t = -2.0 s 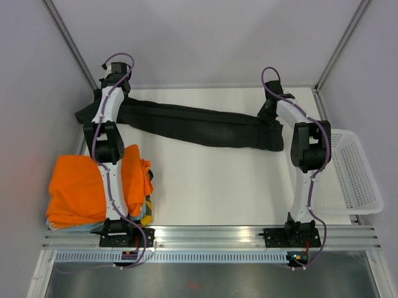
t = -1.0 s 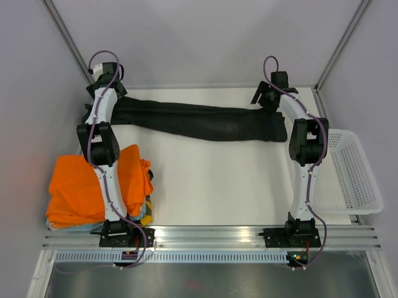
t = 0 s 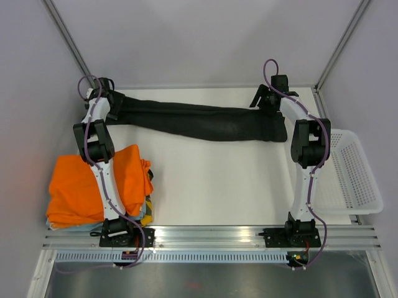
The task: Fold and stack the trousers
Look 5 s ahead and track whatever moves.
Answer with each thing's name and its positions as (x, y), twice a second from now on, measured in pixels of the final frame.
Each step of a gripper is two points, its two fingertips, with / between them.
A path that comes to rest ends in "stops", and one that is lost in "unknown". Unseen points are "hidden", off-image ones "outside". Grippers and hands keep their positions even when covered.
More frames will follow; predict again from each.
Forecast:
black trousers: (193, 120) (192, 120) (191, 119) (191, 119) (190, 118) (190, 117) (193, 112) (197, 110) (201, 109) stops
robot's left gripper: (119, 115)/(124, 101) (122, 104)/(122, 104) (121, 91)/(121, 91) (120, 101)/(124, 86) (99, 96)/(111, 81) (104, 124)/(115, 109) (114, 128)/(120, 114) (116, 126)/(122, 115) (114, 125)/(119, 114) (112, 119)/(114, 113) (114, 120)/(114, 119)
robot's right gripper: (250, 107)/(262, 113) (251, 107)/(262, 113) (252, 107)/(262, 113) (252, 108)/(264, 114) (260, 114)/(272, 120) (262, 120)/(272, 126) (268, 108)/(278, 113) (272, 105)/(282, 108) (285, 105)/(294, 109) (281, 103)/(290, 107) (247, 81)/(257, 84)

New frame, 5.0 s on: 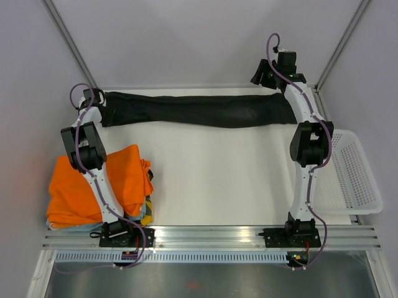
robot's left gripper: (114, 120)/(114, 119) (110, 111)/(110, 111) (105, 109)/(105, 109) (101, 123)/(109, 110) (106, 127)/(111, 111) (110, 125)/(112, 111) (111, 114)/(111, 114) (101, 102)/(101, 102) (101, 85)/(101, 85) (119, 89)/(119, 89) (123, 84)/(123, 84)
robot's right gripper: (250, 81)/(260, 84) (206, 105)/(215, 105) (213, 105)/(224, 105) (226, 109)/(237, 111) (234, 106)/(246, 110) (241, 106)/(253, 111) (240, 106)/(252, 111) (209, 113)/(221, 114) (176, 114)/(186, 115) (157, 121)/(158, 122) (154, 127)/(155, 128)

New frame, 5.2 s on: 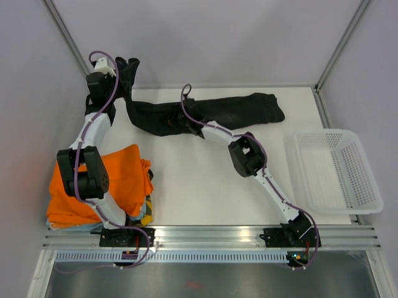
black trousers: (197, 110) (208, 109) (215, 113) stops
robot's left gripper: (130, 82)/(130, 82) (176, 82)/(176, 82) (206, 106)/(206, 106) (206, 107)/(206, 107) (202, 108)/(202, 108) (201, 107)/(201, 107) (208, 116)/(213, 117) (200, 111)/(216, 109) (153, 114)/(165, 102) (147, 124)/(159, 112) (150, 129)/(162, 118)
robot's right gripper: (160, 120)/(163, 122) (235, 74)/(240, 77) (239, 103)/(247, 107) (218, 105)/(226, 117) (200, 93)/(207, 107) (196, 92)/(204, 102) (204, 98)/(214, 106) (222, 86)/(235, 91) (220, 99)/(228, 100) (221, 130)/(223, 130) (216, 110)/(232, 109)

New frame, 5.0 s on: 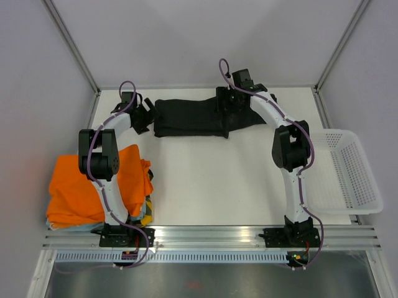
black trousers: (215, 115) (215, 115) (215, 115) (214, 113) (211, 110) (208, 107) (206, 108) (208, 107) stops
robot's left gripper: (150, 129)/(162, 118) (149, 130)/(162, 120) (148, 131)/(161, 121) (136, 131)/(148, 119) (138, 127)/(146, 113) (159, 136)/(159, 119) (165, 131)/(158, 116) (168, 130)/(159, 115) (174, 130)/(166, 115) (170, 124)/(161, 111) (166, 124)/(157, 112)
robot's right gripper: (216, 112)/(231, 111) (216, 114)/(229, 115) (218, 115)/(218, 115) (196, 104)/(196, 104) (180, 84)/(180, 84) (168, 78)/(168, 78) (166, 81)/(166, 81) (175, 70)/(175, 70) (176, 71)/(176, 71) (176, 73)/(176, 73) (178, 74)/(178, 74)

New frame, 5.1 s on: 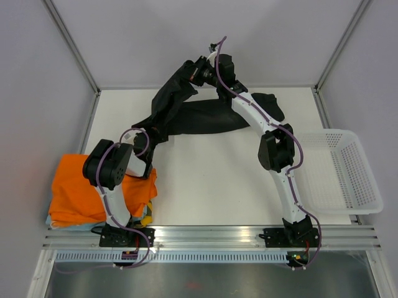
robot's left gripper: (166, 124)/(157, 112) (153, 119)/(142, 108) (146, 122)/(143, 114) (138, 122)/(137, 117) (143, 114)/(144, 107) (147, 114)/(150, 107) (148, 113)/(151, 107) (146, 108)/(151, 102) (145, 104)/(152, 98) (148, 104)/(155, 99) (153, 111)/(160, 106)
robot's right gripper: (178, 74)/(178, 74) (181, 79)/(181, 79) (181, 83)/(181, 83) (184, 97)/(184, 97) (190, 107)/(190, 107) (195, 102)/(195, 102) (195, 107)/(203, 107) (207, 98)/(220, 103) (190, 99)/(200, 108) (196, 97)/(197, 98) (196, 106)/(204, 107)

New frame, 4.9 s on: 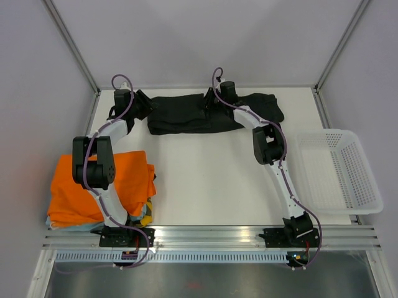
robot's left gripper: (152, 110)/(159, 104) (170, 107)/(178, 103) (190, 113)/(200, 112) (198, 126)/(207, 126) (193, 124)/(207, 123) (145, 119)/(157, 108) (151, 116)/(153, 114) (158, 131)/(158, 131) (156, 127)/(156, 127) (144, 111)/(151, 102) (144, 126)/(153, 116)
robot's right gripper: (198, 106)/(201, 107) (203, 107)/(216, 109) (224, 103)/(233, 106) (234, 113)/(243, 116) (230, 114)/(238, 116) (217, 113)/(224, 115) (202, 113)/(203, 113) (202, 119)/(202, 119) (200, 114)/(200, 114) (201, 121)/(201, 121) (203, 127)/(203, 127)

